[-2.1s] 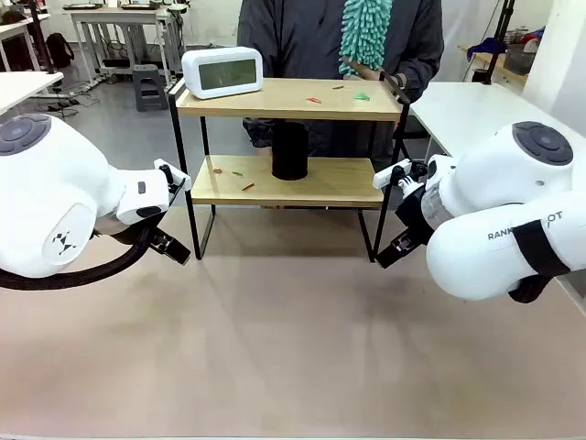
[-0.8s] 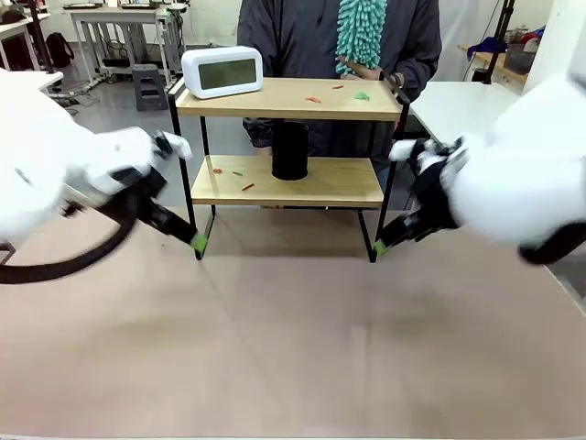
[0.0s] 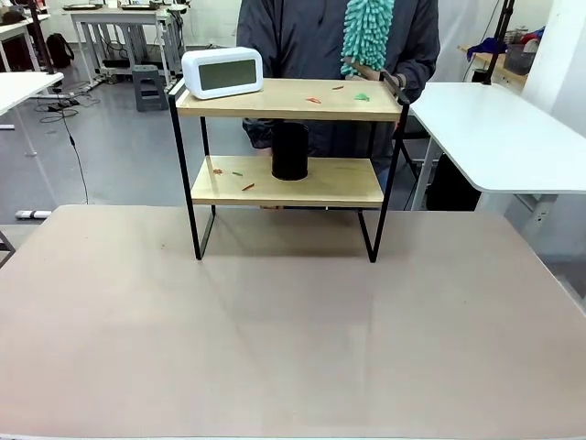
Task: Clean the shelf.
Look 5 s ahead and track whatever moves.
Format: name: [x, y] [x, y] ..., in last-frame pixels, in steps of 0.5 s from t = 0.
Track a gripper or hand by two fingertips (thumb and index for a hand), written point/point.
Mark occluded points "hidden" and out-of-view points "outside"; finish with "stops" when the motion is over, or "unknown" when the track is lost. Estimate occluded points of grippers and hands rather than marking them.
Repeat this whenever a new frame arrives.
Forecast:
turquoise microfiber duster: [369, 20] [425, 34] [468, 94] [467, 112] [467, 111] [465, 110] [463, 109] [464, 111] [473, 107] [501, 109] [545, 158]
hand on the left: [279, 198]/[277, 209] [280, 198]/[278, 209] [281, 198]/[278, 209] [281, 198]/[278, 209] [281, 198]/[278, 209] [281, 198]/[278, 209] [281, 198]/[278, 209] [280, 198]/[278, 209] [275, 198]/[272, 209] [262, 197]/[259, 209] [241, 196]/[241, 208]
hand on the right: [361, 56]/[344, 60] [398, 65]/[384, 73] [427, 85]/[411, 104] [430, 89]/[417, 110] [429, 88]/[416, 110] [427, 86]/[415, 108] [426, 86]/[414, 108] [425, 88]/[414, 109] [413, 125]/[407, 142] [387, 193]/[389, 206] [361, 193]/[357, 206]
robot's right gripper: outside outside outside outside [526, 130]/[514, 80] [494, 144]/[486, 93] [484, 128]/[482, 114] [475, 121]/[475, 116] [476, 121]/[475, 114] [562, 111]/[560, 104] outside

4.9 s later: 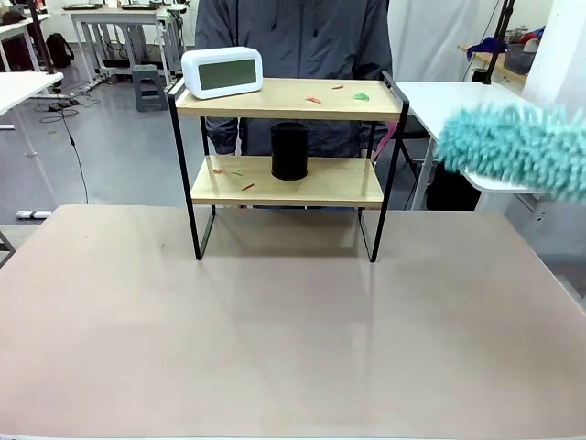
turquoise microfiber duster: [545, 158] [545, 159] [545, 157] [545, 157] [544, 159] [509, 183] [446, 192] [411, 171] [360, 176] [326, 187] [301, 182]
black cylindrical cup: [290, 150] [290, 150] [290, 150] [290, 150] [312, 78] [325, 35] [323, 37] [326, 28] [350, 19] [367, 14] [366, 17]
hand on the left: [242, 196]/[242, 208] [240, 196]/[238, 207] [237, 196]/[239, 208] [241, 196]/[242, 208] [238, 196]/[240, 208] [238, 196]/[240, 208] [240, 196]/[239, 207] [246, 196]/[245, 207] [262, 196]/[260, 208] [277, 196]/[275, 209] [282, 196]/[280, 208]
hand on the right: [362, 194]/[358, 207] [358, 186]/[355, 201] [313, 124]/[309, 133] [289, 122]/[306, 137] [309, 62]/[325, 67] [321, 22]/[337, 22] [319, 23]/[335, 23] [322, 14]/[337, 14] [347, 5]/[363, 5] [365, 2]/[381, 2] [364, 3]/[379, 2]
robot's right gripper: outside outside outside outside outside outside [463, 216]/[458, 218] [459, 196]/[453, 198] [392, 204]/[386, 205] [355, 224]/[349, 224] [317, 210]/[311, 209]

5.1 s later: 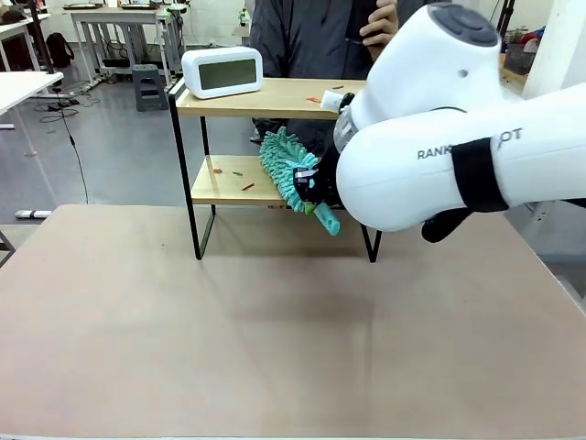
turquoise microfiber duster: [297, 180] [264, 183] [230, 188] [287, 186] [345, 184] [433, 179] [541, 171] [556, 157] [555, 152] stops
black cylindrical cup: [365, 18] [363, 19] [362, 19] [362, 20] [362, 20] [360, 22] [358, 25] [339, 85] [338, 148] stops
white digital clock: [223, 72] [223, 72] [223, 72] [223, 72] [223, 72] [223, 72] [223, 72] [223, 72] [223, 72] [221, 73] [250, 31]
thin green scrap: [237, 173] [233, 173] hidden hidden [212, 255] stops
thin red scrap: [248, 187] [239, 189] [201, 194] [209, 220] [217, 246] [220, 257] stops
hand on the left: [283, 196]/[280, 208] [283, 196]/[280, 208] [283, 196]/[280, 208] [282, 196]/[279, 208] [281, 196]/[279, 208] [281, 196]/[278, 208] [280, 196]/[278, 208] [278, 195]/[275, 208] [268, 158]/[259, 166] [250, 37]/[209, 6] [272, 33]/[239, 9]
hand on the right: [363, 3]/[377, 2] [360, 4]/[374, 5] [359, 4]/[373, 5] [359, 4]/[373, 4] [359, 4]/[373, 4] [357, 5]/[371, 6] [355, 9]/[369, 10] [337, 70]/[347, 77] [345, 129]/[356, 146] [367, 164]/[370, 181] [389, 197]/[393, 209]
robot's right gripper: [313, 212]/[306, 211] [280, 218]/[274, 217] [253, 222]/[246, 221] [321, 215]/[316, 214] [375, 220]/[371, 219] [582, 217]/[581, 215] outside stops

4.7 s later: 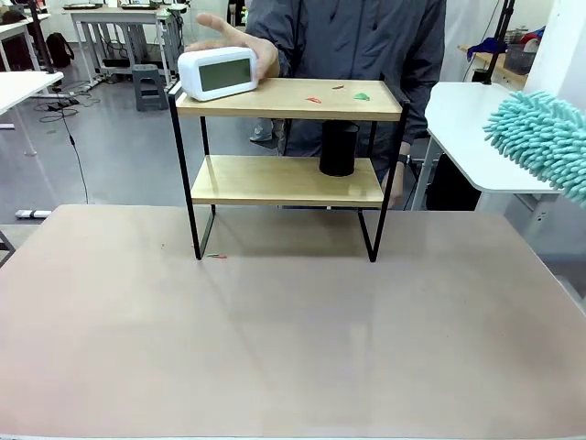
turquoise microfiber duster: [555, 152] [556, 150] [476, 38] [439, 48] [418, 63] [401, 72] [383, 83] [363, 91] [396, 131] [471, 96] [541, 129]
white digital clock: [218, 73] [272, 3] [316, 9] [301, 11] [297, 16] [303, 14] [325, 10] [340, 6] stops
orange-red looped scrap: [314, 100] [314, 100] [314, 100] [314, 100] [314, 100] [314, 100] [314, 100] [306, 100] [301, 294] stops
thin red scrap: [338, 87] [338, 87] [338, 87] [338, 87] [338, 87] [338, 87] [332, 88] hidden [199, 335] [208, 335] [211, 335]
crumpled green scrap: [362, 96] [362, 96] [362, 96] [362, 96] [362, 96] [362, 96] [350, 98] [317, 104] [270, 258] stops
hand on the left: [255, 71]/[198, 18] [283, 7]/[266, 3] [305, 25]/[328, 3] [290, 22]/[313, 7] [286, 26]/[310, 12] [291, 22]/[315, 8] [313, 16]/[339, 3] [327, 11]/[353, 1] stops
hand on the right: [385, 193]/[387, 207] [393, 199]/[397, 211] [384, 195]/[387, 209] [371, 195]/[374, 207] [369, 195]/[371, 207] [377, 196]/[380, 209] [385, 196]/[388, 210] [389, 200]/[394, 212] stops
robot's right gripper: outside outside [531, 77]/[523, 77] [469, 84]/[461, 85] [452, 88]/[444, 88] [431, 106]/[424, 106] [411, 114]/[404, 115] [395, 123]/[389, 123] [483, 153]/[482, 153] [537, 148]/[537, 146] outside

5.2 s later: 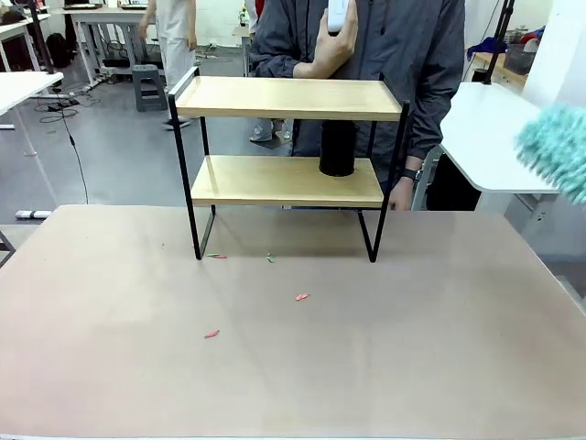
turquoise microfiber duster: [568, 160] [563, 179] [563, 174] [563, 174] [550, 98] [467, 152] [467, 213] [429, 252] [394, 231] [390, 222] [391, 224]
white digital clock: [338, 6] [276, 28] [228, 68] [222, 70] stops
hand on the left: [326, 10]/[352, 1] [271, 49]/[241, 13] [243, 66]/[201, 48] [235, 53]/[179, 39] [277, 172]/[264, 179] [293, 196]/[288, 208] [284, 195]/[279, 207] [259, 196]/[255, 208] outside [263, 196]/[259, 208] [268, 196]/[265, 208]
hand on the right: [390, 200]/[395, 212] [391, 200]/[396, 212] [391, 200]/[396, 212] [391, 200]/[396, 212] [391, 201]/[396, 213] outside [390, 195]/[394, 209] [371, 193]/[374, 207] [368, 193]/[370, 207] [375, 194]/[377, 207] [380, 195]/[383, 208]
robot's left gripper: outside outside outside outside outside [68, 157]/[112, 174] [74, 156]/[115, 172] [207, 172]/[230, 171] [282, 245]/[300, 230] [276, 256]/[295, 241] [292, 264]/[296, 260]
robot's right gripper: outside outside outside outside outside outside outside [561, 260]/[567, 262] [491, 231]/[495, 231] stops

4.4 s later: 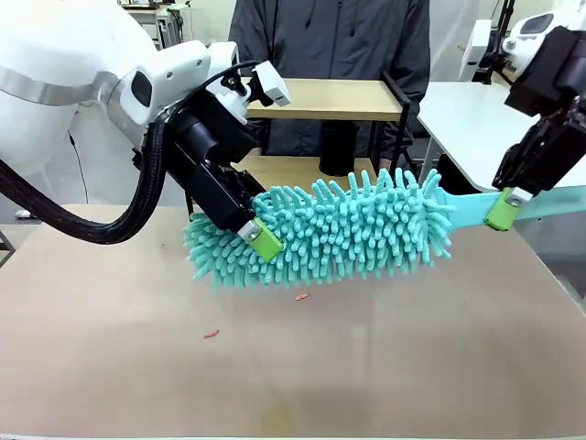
turquoise microfiber duster: [390, 222] [391, 224] [391, 226] [390, 228] [378, 230] [331, 189] [112, 69] [49, 96] [55, 141] [54, 145] [62, 144]
hand on the left: [262, 196]/[258, 208] [267, 196]/[263, 208] [272, 196]/[269, 208] [276, 196]/[272, 208] [277, 196]/[273, 208] outside [276, 196]/[272, 208] [271, 196]/[267, 208] [199, 188]/[188, 198] [111, 118]/[129, 135] [106, 106]/[124, 120]
hand on the right: [374, 193]/[376, 207] [379, 194]/[382, 208] [384, 196]/[387, 209] [387, 196]/[390, 210] [387, 196]/[390, 210] [386, 196]/[389, 210] [382, 196]/[385, 210] [378, 195]/[380, 208] [373, 194]/[375, 207] [368, 192]/[370, 205] [366, 191]/[368, 204]
robot's left gripper: [277, 257]/[295, 241] [293, 263]/[295, 260] [290, 266]/[296, 261] [290, 265]/[293, 262] [276, 271]/[280, 268] [249, 238]/[252, 237] [136, 68]/[141, 72] [4, 107]/[7, 115] [47, 166]/[47, 175] [33, 155]/[33, 163] [33, 148]/[33, 172]
robot's right gripper: [490, 227]/[493, 227] [493, 228]/[496, 227] [494, 229]/[498, 229] [485, 213]/[506, 208] [484, 151]/[496, 119] [513, 195]/[522, 149] [514, 190]/[523, 143] stops

